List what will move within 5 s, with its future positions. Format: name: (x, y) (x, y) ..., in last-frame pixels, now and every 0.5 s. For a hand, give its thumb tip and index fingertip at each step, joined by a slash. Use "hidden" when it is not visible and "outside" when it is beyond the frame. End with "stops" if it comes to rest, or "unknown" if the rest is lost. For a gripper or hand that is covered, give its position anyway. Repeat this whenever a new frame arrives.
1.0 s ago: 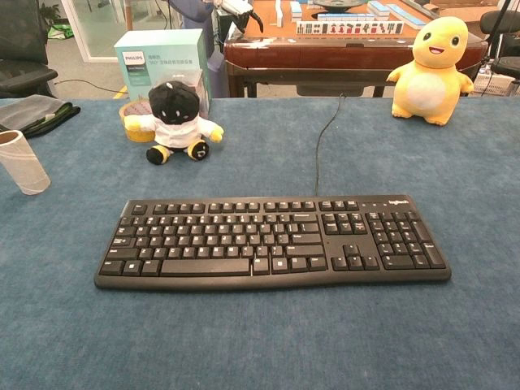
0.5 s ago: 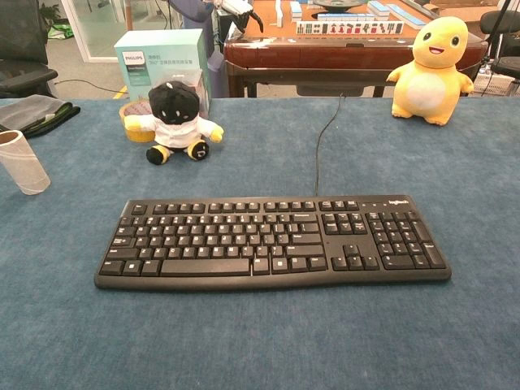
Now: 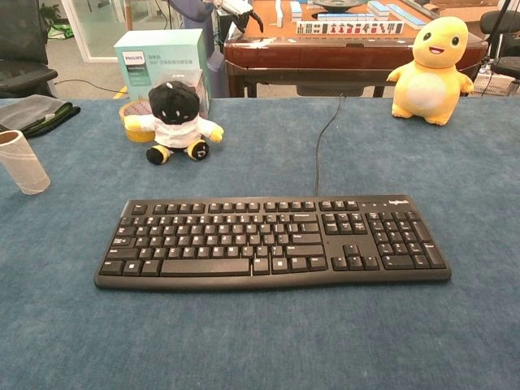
robot hand: outside (31, 223)/(100, 154) (59, 243)/(125, 182) (66, 265)/(130, 209) (64, 278)/(126, 224) (68, 288)/(128, 238) (62, 294)/(119, 247) (59, 298)/(115, 253) (56, 297)/(113, 252) (28, 282)/(89, 230) outside

